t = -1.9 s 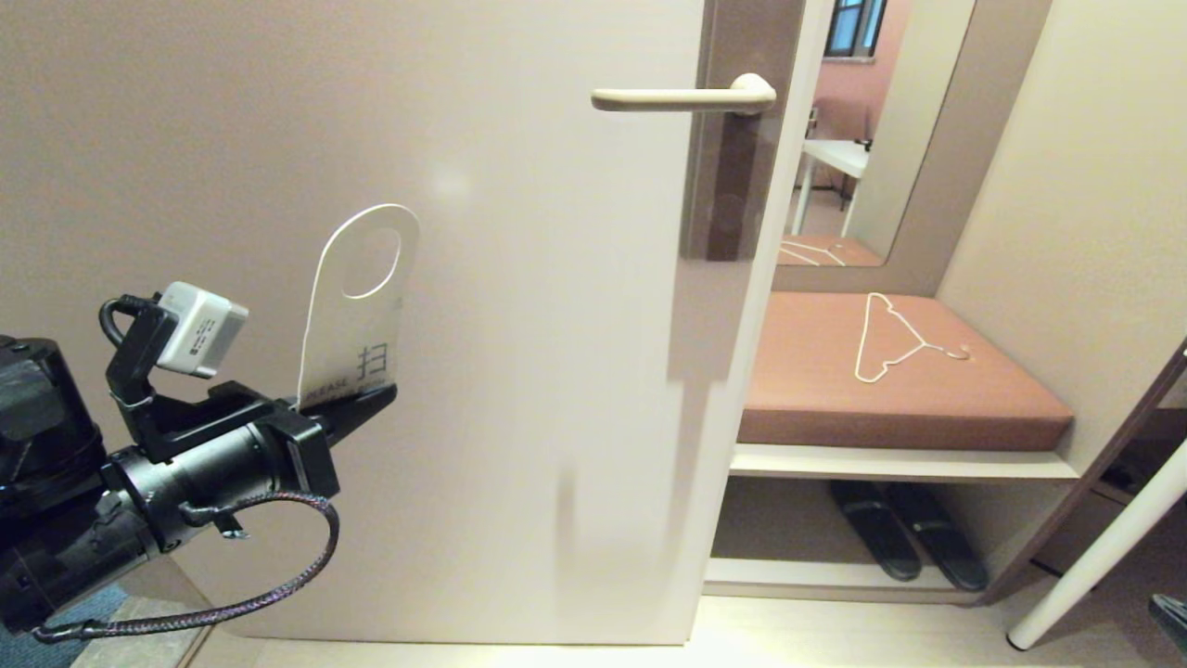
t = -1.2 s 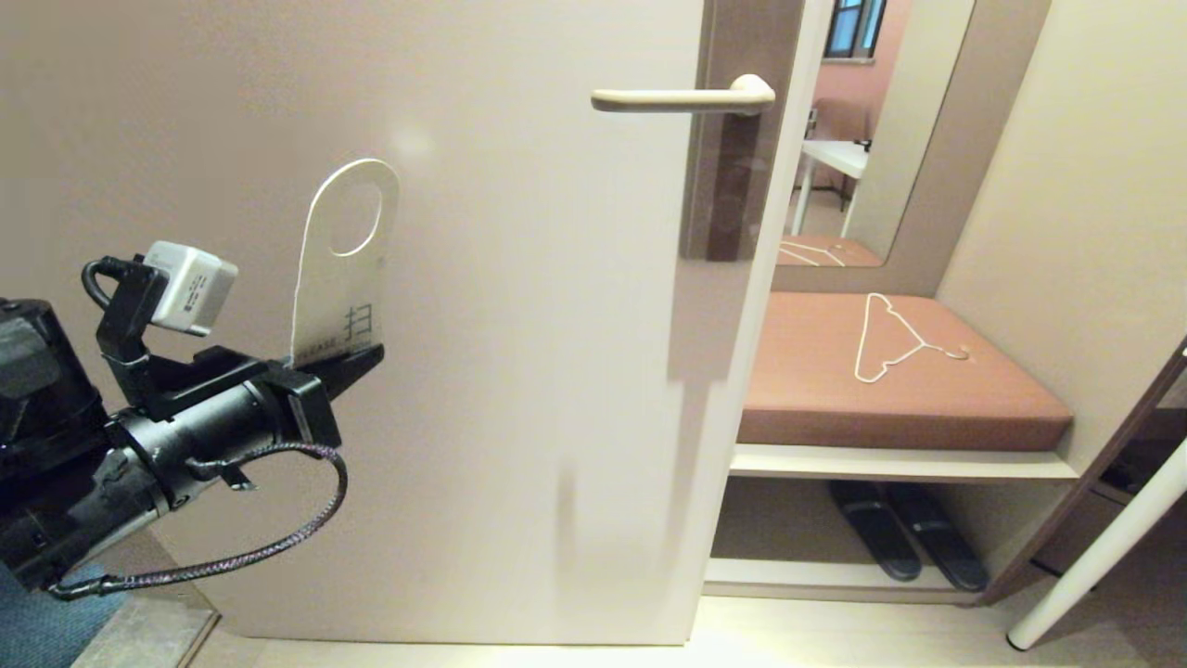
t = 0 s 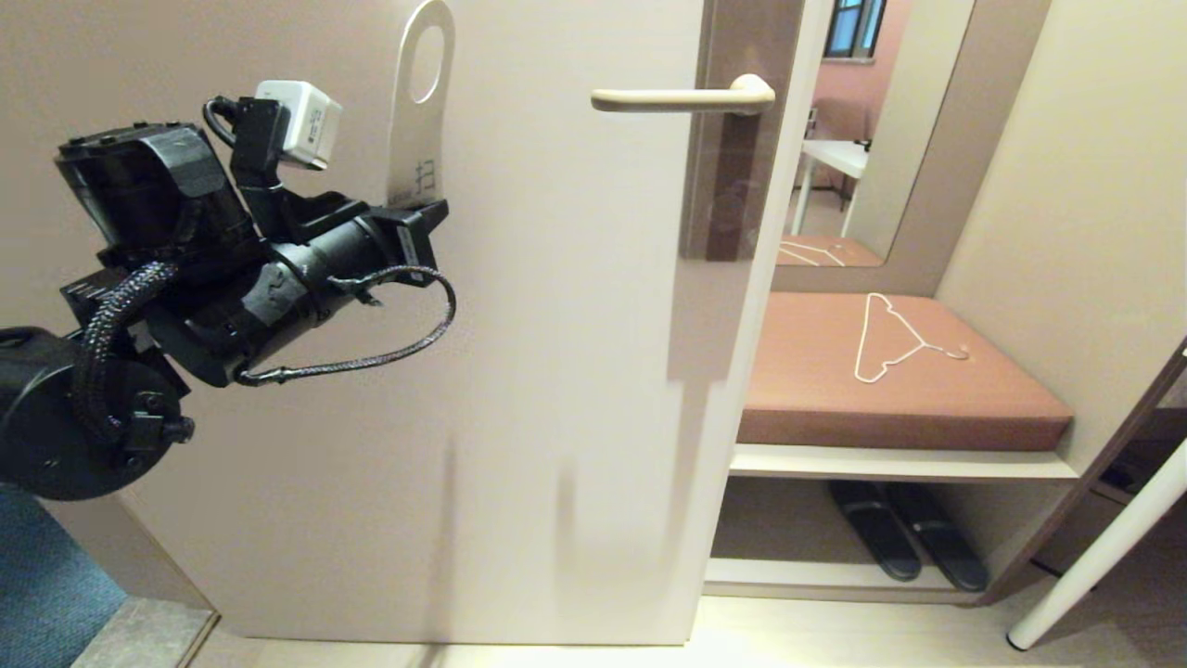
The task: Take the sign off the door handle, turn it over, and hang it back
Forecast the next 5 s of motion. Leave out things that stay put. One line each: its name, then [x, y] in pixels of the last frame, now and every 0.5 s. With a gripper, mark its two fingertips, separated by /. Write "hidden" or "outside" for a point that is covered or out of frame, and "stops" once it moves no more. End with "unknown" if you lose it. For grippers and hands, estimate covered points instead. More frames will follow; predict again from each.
blue and white door sign: [419, 117] [487, 122] [541, 126] [590, 129] [637, 128] [678, 126] [699, 143] [682, 164] [679, 175] stops
robot's left gripper: [435, 206]/[444, 208] [498, 203]/[507, 205] [535, 203]/[543, 204] [585, 204]/[594, 205] [623, 214]/[632, 216] [660, 205]/[669, 207] [677, 218]/[686, 220] [684, 222]/[706, 228] [662, 211]/[732, 230] [638, 204]/[730, 226] [584, 232]/[682, 261]

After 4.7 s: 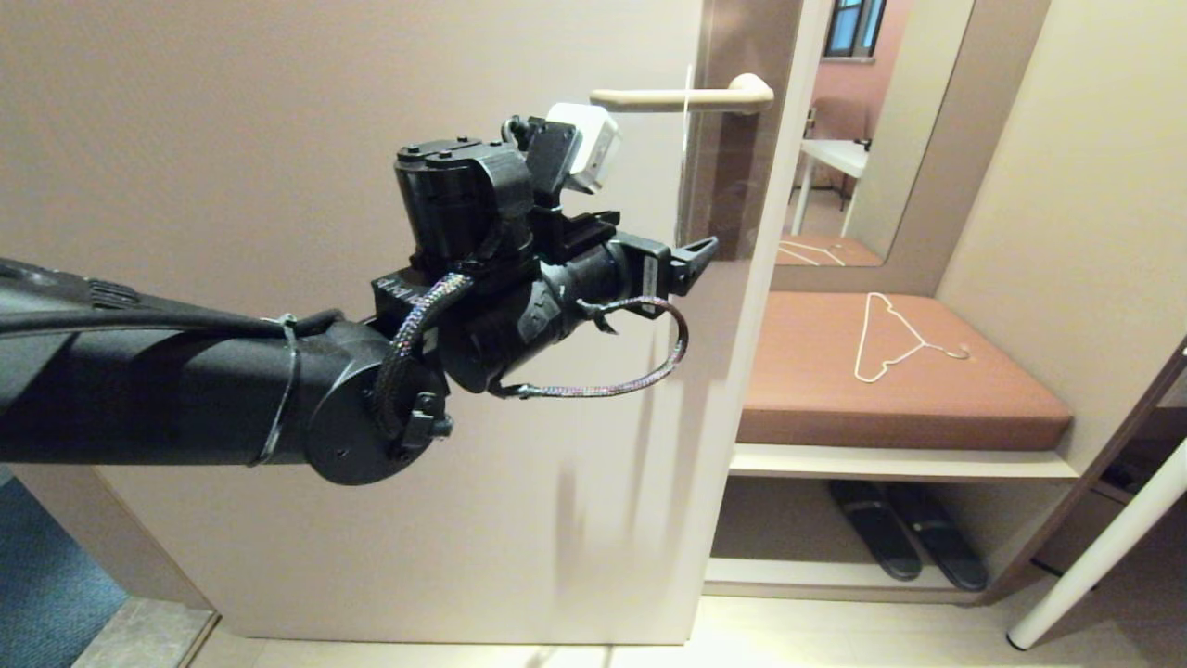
blue and white door sign: [681, 178] [681, 178] [681, 178] [681, 178] [695, 181] [732, 181] [750, 176] stops
robot's left gripper: [617, 219]/[713, 245] [575, 218]/[656, 240] [612, 214]/[614, 214] [643, 186]/[645, 186] [684, 184]/[687, 184] [727, 198]/[729, 199] [755, 201]/[758, 202] [758, 209]/[760, 210] [757, 215]/[760, 215] [745, 224]/[747, 225] [651, 324]/[654, 325]

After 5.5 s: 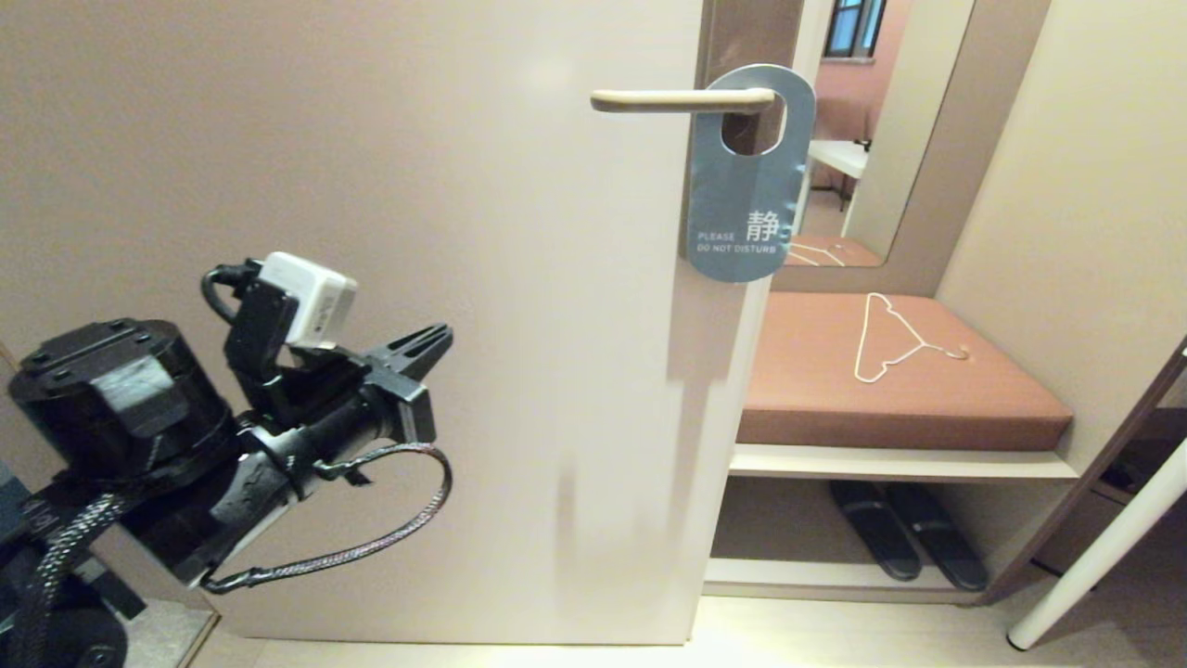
robot's left gripper: [449, 336]/[451, 337] [274, 370]/[277, 371] [156, 480]/[159, 481] [56, 592]/[60, 593] outside outside stops

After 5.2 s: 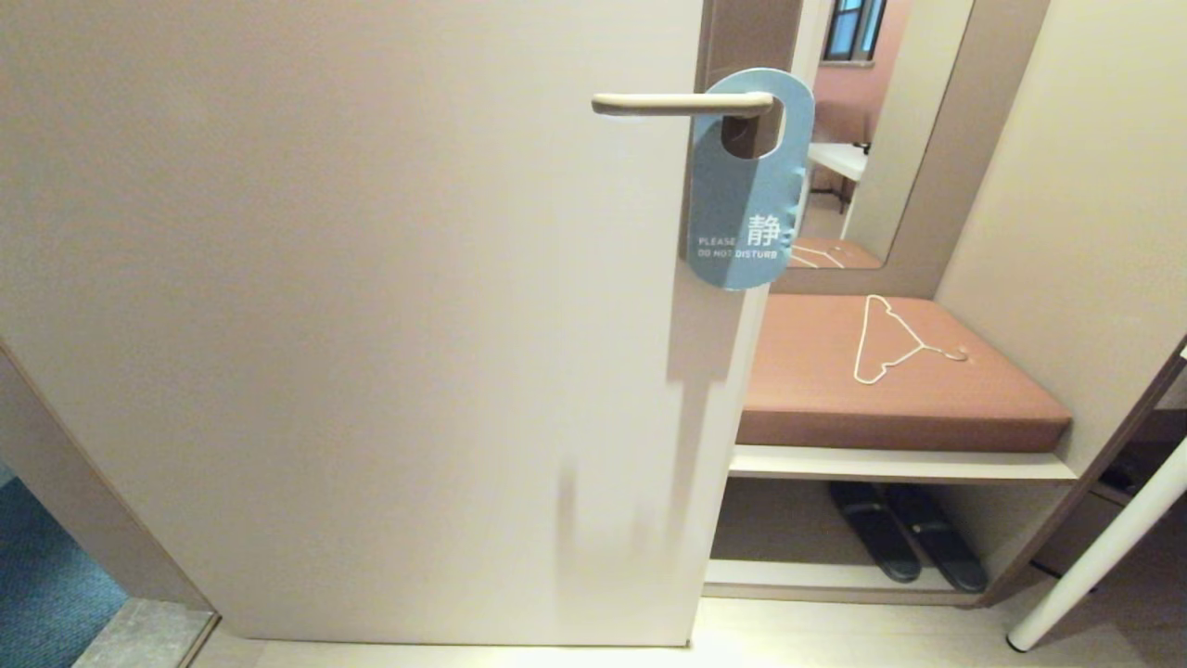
robot's right gripper: outside outside outside outside outside [1049, 178]/[1051, 178] [920, 169]/[920, 169] [867, 205]/[867, 204] [843, 215]/[845, 204] [816, 235]/[819, 209] [788, 237]/[790, 202]

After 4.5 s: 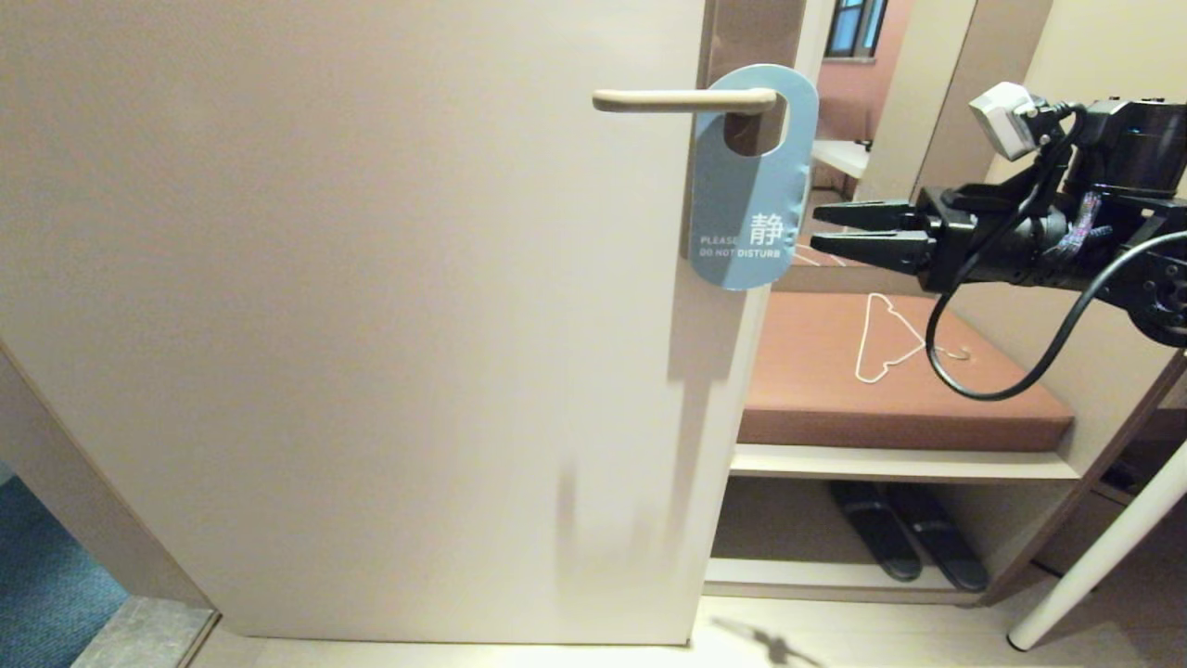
robot's right gripper: [813, 236]/[816, 208] [786, 237]/[789, 202] [762, 221]/[759, 191] [738, 234]/[731, 202] [722, 241]/[715, 207] [721, 243]/[715, 209] [734, 245]/[720, 212] [752, 243]/[718, 217] [752, 244]/[718, 215] [753, 251]/[724, 218] [746, 240]/[731, 222]

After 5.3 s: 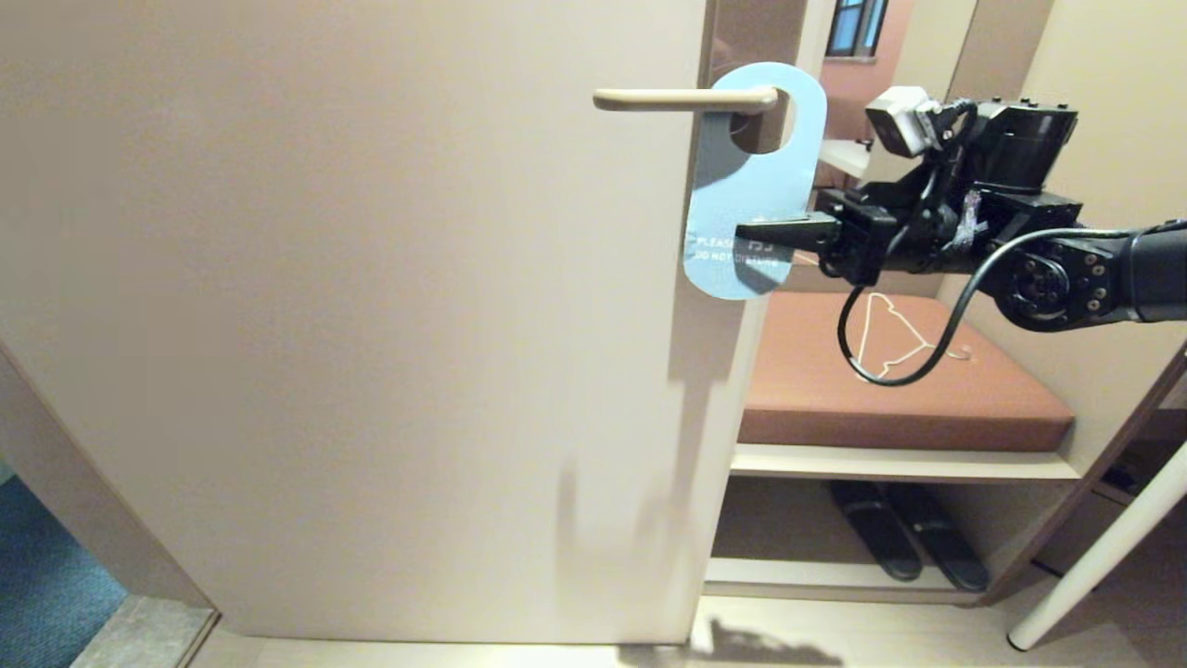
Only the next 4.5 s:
blue and white door sign: [753, 182] [760, 174] [768, 161] [740, 154] [686, 152] [656, 161] [619, 178] [572, 206] [525, 234] [547, 297]
robot's right gripper: [738, 225]/[738, 224] [743, 214]/[743, 214] [749, 208]/[749, 207] [727, 197]/[728, 196] [667, 190]/[668, 189] [643, 202]/[644, 200] [607, 191]/[609, 190] [550, 199]/[552, 198] [530, 271]/[532, 270] [547, 346]/[548, 344]

